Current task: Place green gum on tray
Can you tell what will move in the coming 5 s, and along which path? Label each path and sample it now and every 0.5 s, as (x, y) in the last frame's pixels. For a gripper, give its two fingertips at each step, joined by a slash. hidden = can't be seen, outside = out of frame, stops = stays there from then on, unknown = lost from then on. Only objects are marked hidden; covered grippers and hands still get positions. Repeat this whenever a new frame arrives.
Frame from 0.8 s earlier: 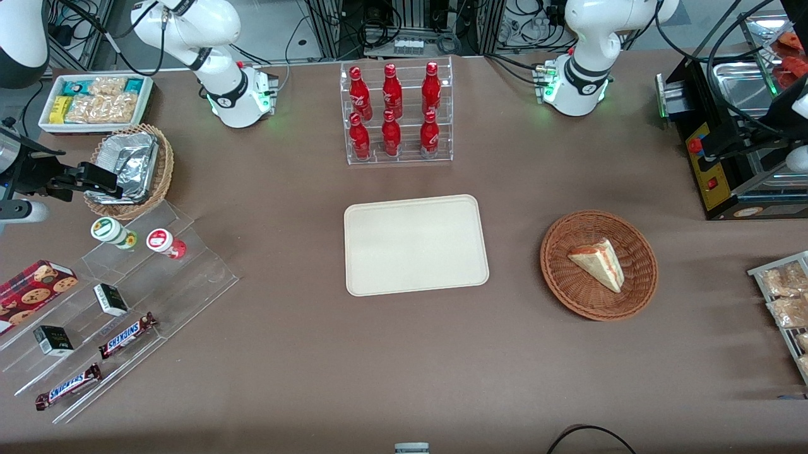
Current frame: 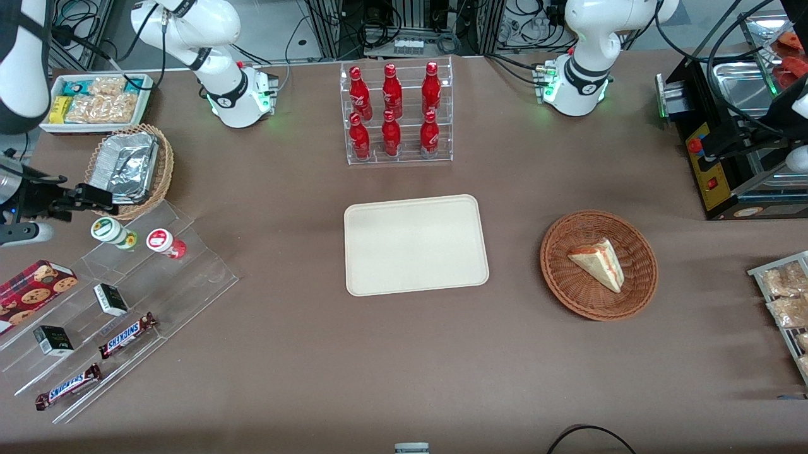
green gum bottle with white lid: (114, 233) (114, 233) (114, 233) (114, 233) (112, 234) (111, 235) (109, 235) (144, 225) (253, 226) hidden hidden
gripper: (73, 217)/(116, 211) (56, 245)/(95, 223) (80, 238)/(116, 215) (85, 241)/(121, 219) (88, 240)/(124, 219) (93, 239)/(124, 221) (92, 241)/(115, 228) (119, 229)/(143, 214) (237, 224)/(262, 215) (360, 239)/(383, 238) (396, 249)/(417, 248)

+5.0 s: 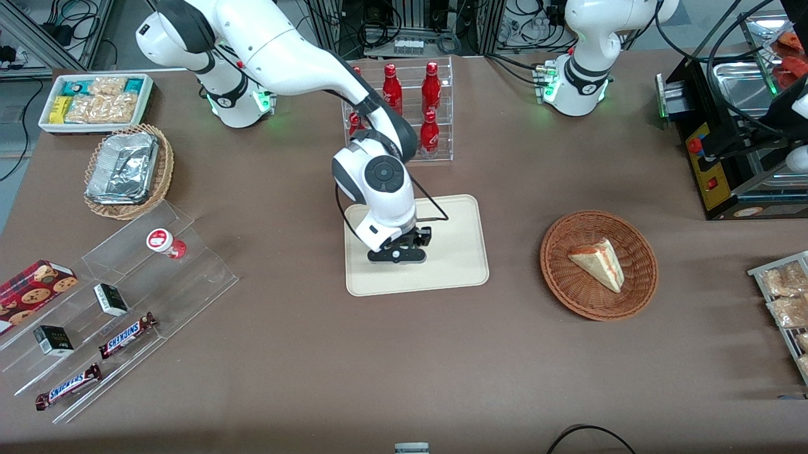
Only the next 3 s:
gripper: (395, 249)/(416, 249) (402, 242)/(423, 241) (401, 241)/(424, 240) (376, 229)/(414, 228) (272, 204)/(314, 202) (169, 181)/(213, 178) (103, 181)/(148, 179)

